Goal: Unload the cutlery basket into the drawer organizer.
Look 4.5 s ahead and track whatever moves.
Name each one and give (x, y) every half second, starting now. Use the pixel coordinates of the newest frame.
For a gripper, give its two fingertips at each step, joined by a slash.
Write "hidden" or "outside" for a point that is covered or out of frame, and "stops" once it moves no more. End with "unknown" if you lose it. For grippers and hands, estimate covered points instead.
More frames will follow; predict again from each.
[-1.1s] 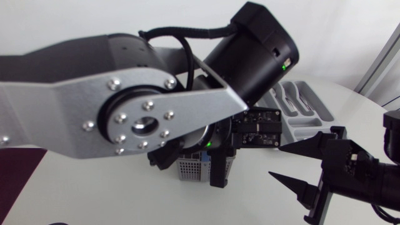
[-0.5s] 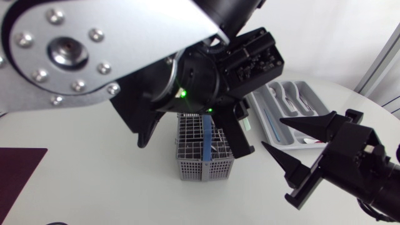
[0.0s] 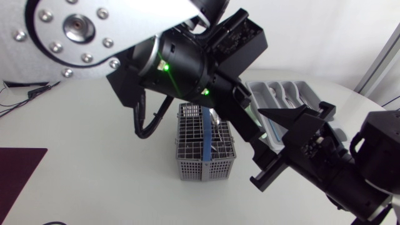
light green spoon: (251, 113) (251, 114) (251, 114) hidden (299, 124) (310, 126) (318, 130) (317, 135) (316, 138) (315, 140)
gray cutlery basket with blue handle: (205, 137) (205, 137) (205, 137) (205, 137) (204, 137) (203, 137) (199, 138) (190, 138) (184, 139) (182, 138)
robot's left gripper: (243, 107)/(247, 111) (242, 107)/(246, 112) (242, 107)/(246, 111) (227, 79)/(252, 104) (220, 92)/(244, 126) (224, 131)/(237, 166) (221, 132)/(233, 164) (205, 133)/(215, 166) (200, 131)/(208, 164) (196, 123)/(203, 157)
robot's right gripper: (240, 129)/(258, 111) (242, 121)/(253, 110) (247, 114)/(248, 112) (255, 122)/(257, 120) (291, 128)/(292, 127) (300, 128)/(301, 126) (310, 132)/(310, 131) (311, 137)/(311, 135) (311, 142)/(310, 136) (314, 124)/(316, 111)

